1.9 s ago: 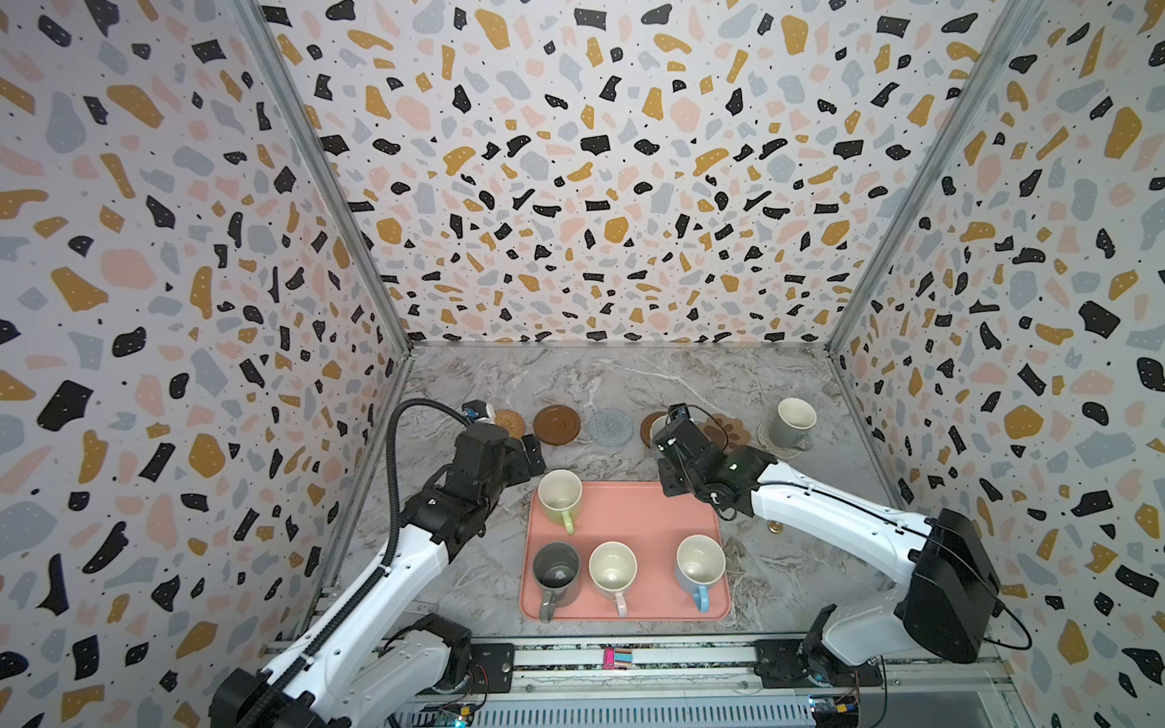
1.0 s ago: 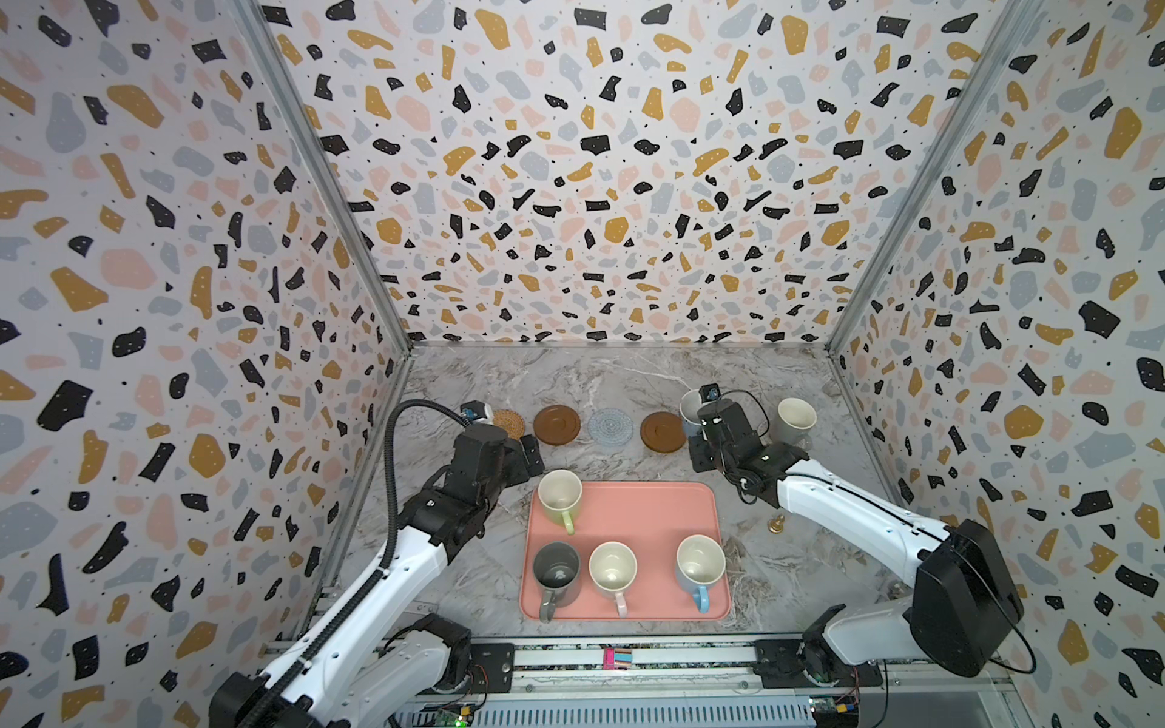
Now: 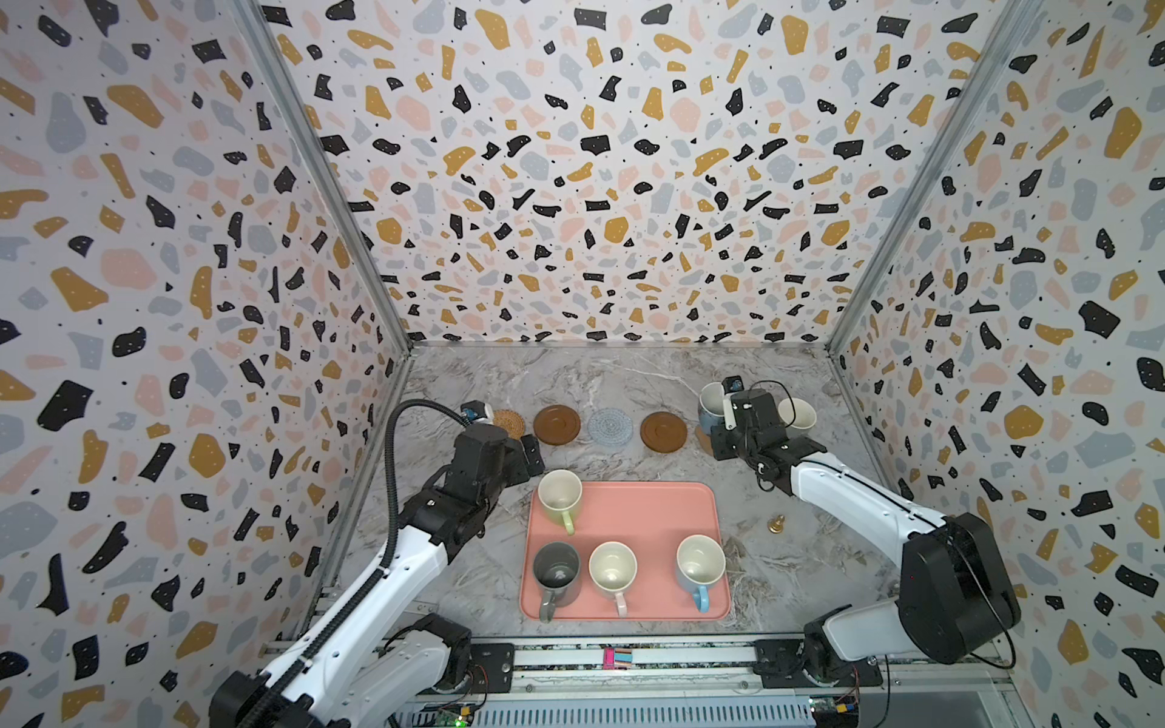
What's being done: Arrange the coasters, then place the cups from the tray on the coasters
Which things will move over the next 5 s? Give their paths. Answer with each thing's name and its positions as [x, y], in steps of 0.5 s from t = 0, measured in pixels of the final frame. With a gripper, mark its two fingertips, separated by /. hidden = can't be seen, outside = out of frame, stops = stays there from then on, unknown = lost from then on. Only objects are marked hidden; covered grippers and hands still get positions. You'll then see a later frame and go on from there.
robot's right gripper: [719, 429]/[725, 428] [727, 430]/[733, 430] [728, 434]/[734, 433] [731, 431]/[736, 430] [733, 433]/[738, 433] [732, 437]/[738, 436] [732, 438]/[737, 437] [728, 437]/[741, 436] [726, 430]/[747, 427] [714, 419]/[740, 415] [695, 417]/[723, 413]

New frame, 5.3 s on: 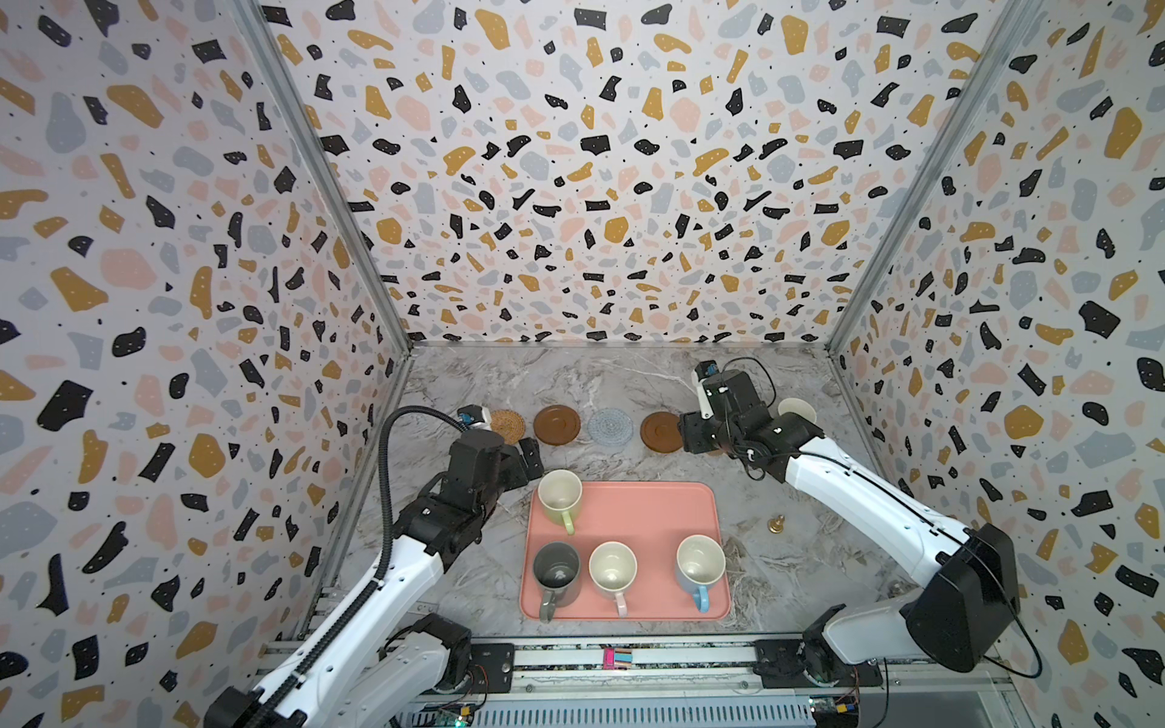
robot's right gripper: [678, 426]/[706, 422] [639, 448]/[667, 441] [603, 474]/[629, 463] [569, 499]/[595, 486] [560, 522]/[585, 508] [563, 523]/[589, 511] [570, 517]/[596, 504] [568, 517]/[592, 505] [565, 513]/[584, 503] stops

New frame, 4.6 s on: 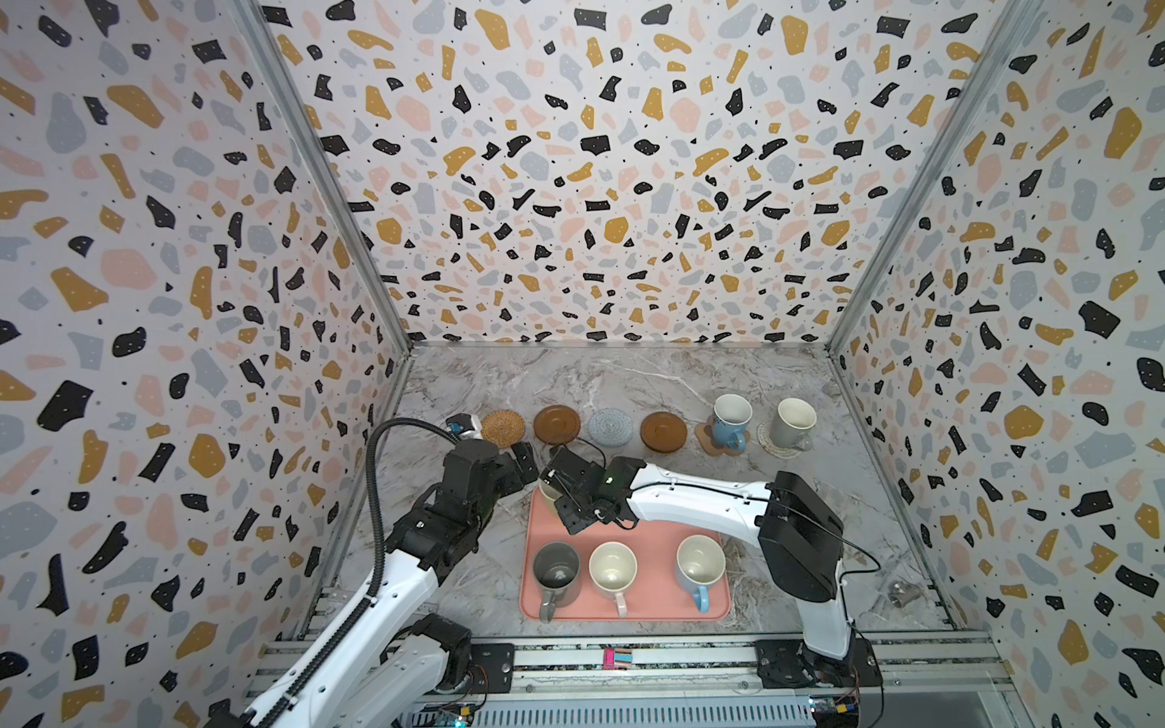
light green mug: [561, 491] [561, 490] [561, 490] [562, 488] [562, 486] [566, 482] [570, 479] [581, 470] [589, 463] [595, 457] [607, 450]
robot's right gripper: [569, 512]/[583, 505] [571, 511]/[579, 506] [572, 508]/[578, 505] [572, 507]/[578, 504] [575, 507]/[580, 505] [577, 504]/[583, 501] [581, 502]/[586, 499] [591, 494]/[597, 492] [600, 491]/[605, 489] [606, 485]/[612, 483] [616, 477]/[621, 475]

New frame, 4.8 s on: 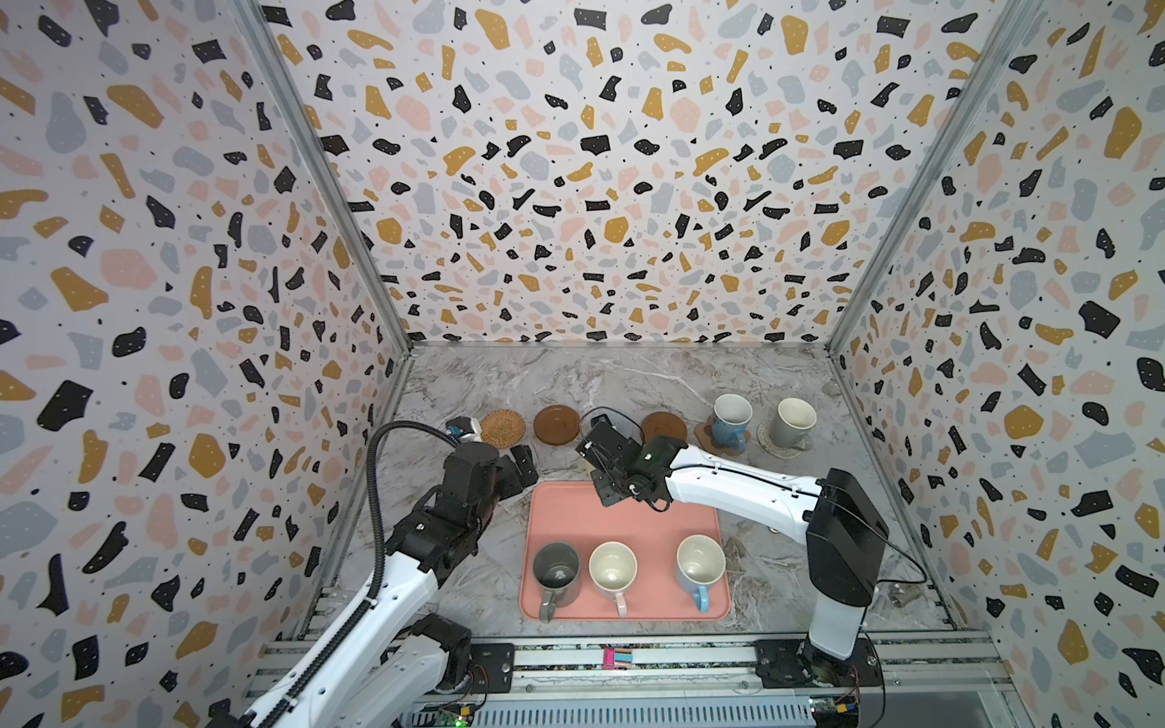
light green mug: [601, 453] [615, 446] [630, 439] [645, 430] [658, 422] [664, 417] stops
robot's right gripper: [611, 479]/[617, 477] [626, 473]/[631, 471] [638, 464]/[643, 462] [648, 455]/[654, 454] [660, 441]/[666, 440] [665, 434]/[670, 433] stops

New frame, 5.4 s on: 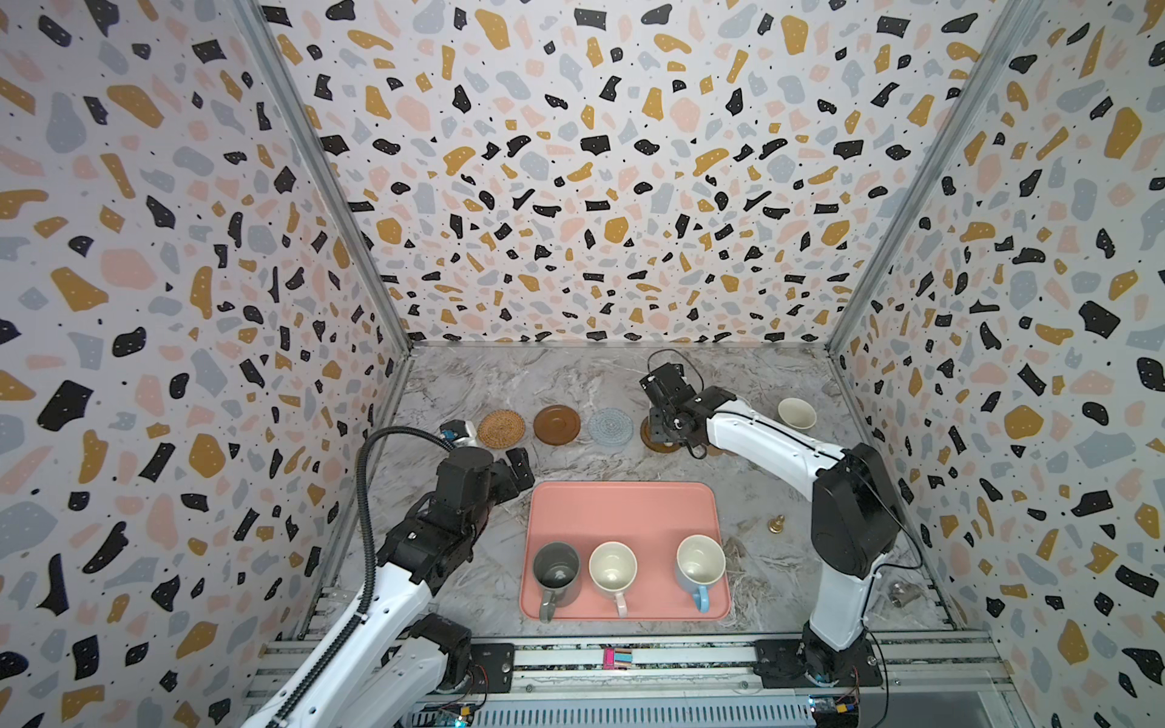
robot's left gripper: [480, 471]/[524, 452] [480, 471]/[525, 453] [482, 469]/[528, 454] [490, 469]/[538, 462] [540, 497]/[589, 506] [547, 518]/[594, 532] [534, 553]/[576, 573] [533, 576]/[570, 594] [535, 587]/[569, 602] stops
robot's right gripper: [659, 427]/[680, 427] [660, 408]/[684, 409] [667, 421]/[691, 422] [668, 426]/[692, 428] [665, 428]/[689, 429] [684, 425]/[709, 427] [706, 412]/[730, 416] [715, 405]/[739, 410] [719, 407]/[743, 412] [723, 413]/[747, 418] [727, 413]/[752, 418]

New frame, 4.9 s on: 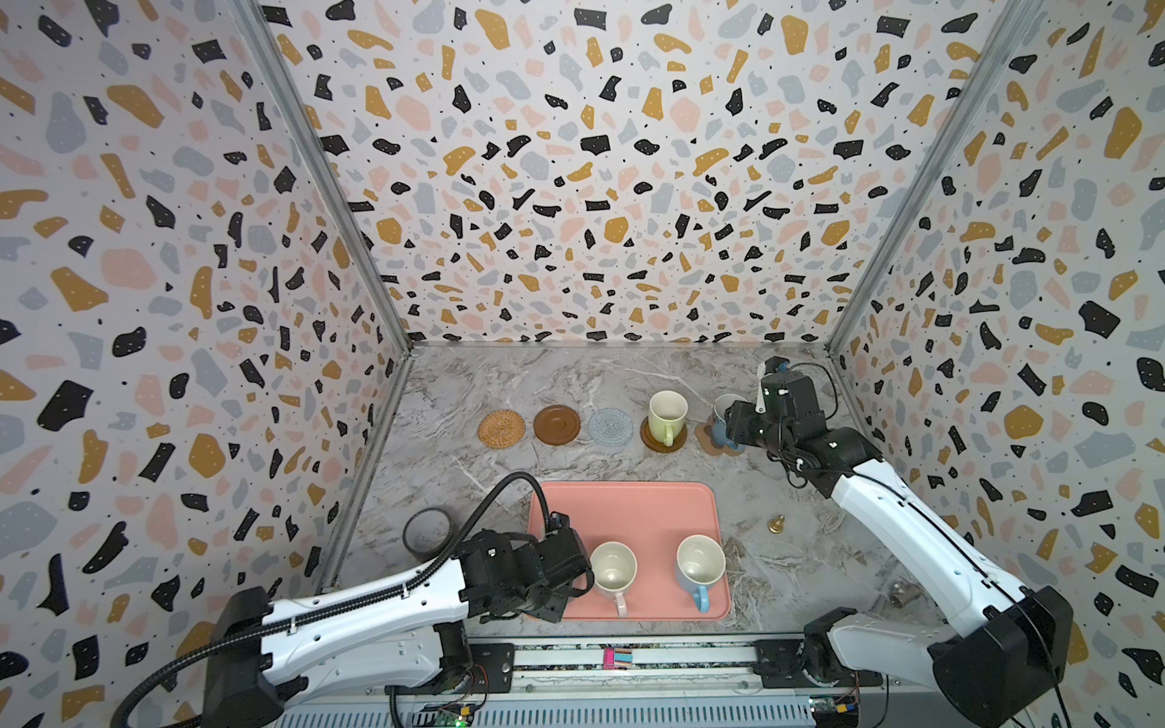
dark grey mug: hidden [559, 566] [559, 562] [559, 556] [559, 553] [561, 548] [564, 531] [572, 504] [585, 468] [599, 437] [608, 412]
robot's left gripper: [537, 590]/[563, 598] [540, 583]/[560, 588] [539, 582]/[553, 585] [546, 578]/[555, 580] [549, 575]/[555, 576] [548, 569]/[554, 571] [554, 559]/[560, 560] [560, 528]/[566, 528] [568, 498]/[574, 498] [585, 469]/[590, 469] [597, 441]/[603, 441]

